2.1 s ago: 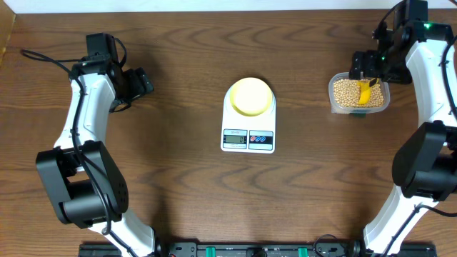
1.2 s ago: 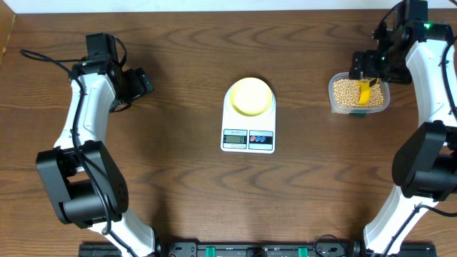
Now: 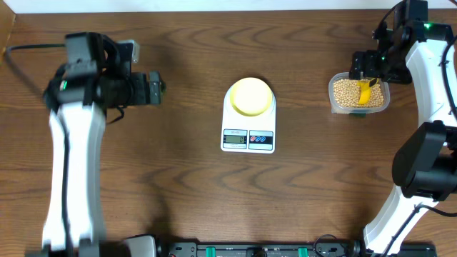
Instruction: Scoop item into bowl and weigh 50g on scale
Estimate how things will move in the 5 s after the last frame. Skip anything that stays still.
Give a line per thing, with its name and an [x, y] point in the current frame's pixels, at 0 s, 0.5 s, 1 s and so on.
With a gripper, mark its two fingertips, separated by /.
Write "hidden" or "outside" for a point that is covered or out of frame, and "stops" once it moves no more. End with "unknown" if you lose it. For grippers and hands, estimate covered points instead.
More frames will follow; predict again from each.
robot's left gripper: [129, 83]/[165, 85] [175, 106]/[201, 129] [197, 106]/[215, 131] [199, 91]/[215, 118] [197, 101]/[213, 128] [215, 134]/[229, 160] [211, 136]/[222, 164] [222, 125]/[228, 155] [220, 131]/[226, 160] [212, 131]/[219, 159] [215, 129]/[219, 158]

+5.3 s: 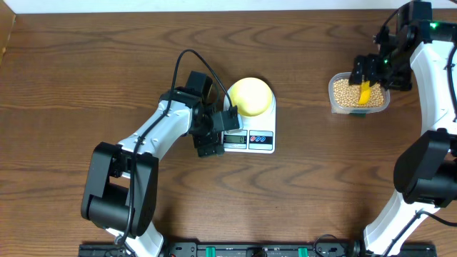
robot's right gripper: [351, 82]/[383, 87] [363, 83]/[383, 85] [370, 83]/[378, 84] [369, 88]/[369, 88] [367, 84]/[367, 84] [366, 85]/[366, 85] [370, 88]/[370, 88] [373, 85]/[373, 85] [365, 87]/[365, 87] [371, 88]/[371, 88] [370, 89]/[370, 89]

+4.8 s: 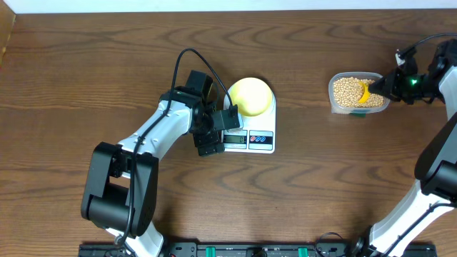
yellow measuring scoop: [363, 91] [362, 91] [360, 91] [358, 91] [357, 91] [360, 91] [364, 90] [367, 87] [369, 84] [369, 79] [363, 73]
robot's right gripper: [370, 89]/[370, 89] [370, 91]/[370, 91] [369, 92]/[369, 92] [366, 95]/[366, 95] [366, 88]/[366, 88] [371, 88]/[371, 88] [375, 85]/[375, 85] [384, 85]/[384, 85] [387, 81]/[387, 81] [387, 77]/[387, 77] [382, 72]/[382, 72]

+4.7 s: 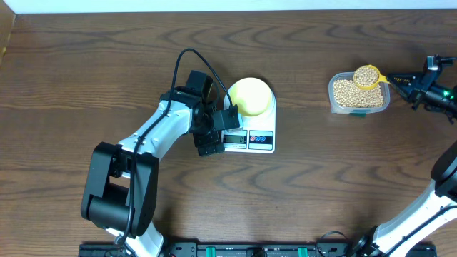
yellow measuring scoop: [368, 77] [355, 70] [333, 63] [311, 57] [288, 61] [268, 66] [255, 71] stops
robot's right gripper: [387, 75]/[387, 75] [372, 68]/[372, 68] [348, 58]/[348, 58] [325, 50]/[325, 50] [304, 53]/[304, 53] [282, 59]/[282, 59] [269, 64]/[269, 64] stops

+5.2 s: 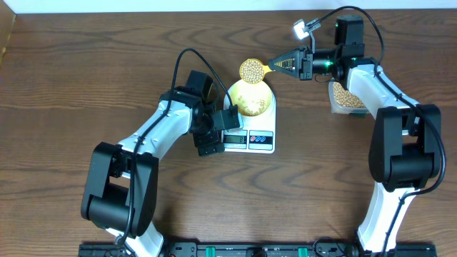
yellow measuring scoop: [254, 71] [256, 76] [259, 79] [259, 79] [259, 77] [258, 74] [257, 71] stops

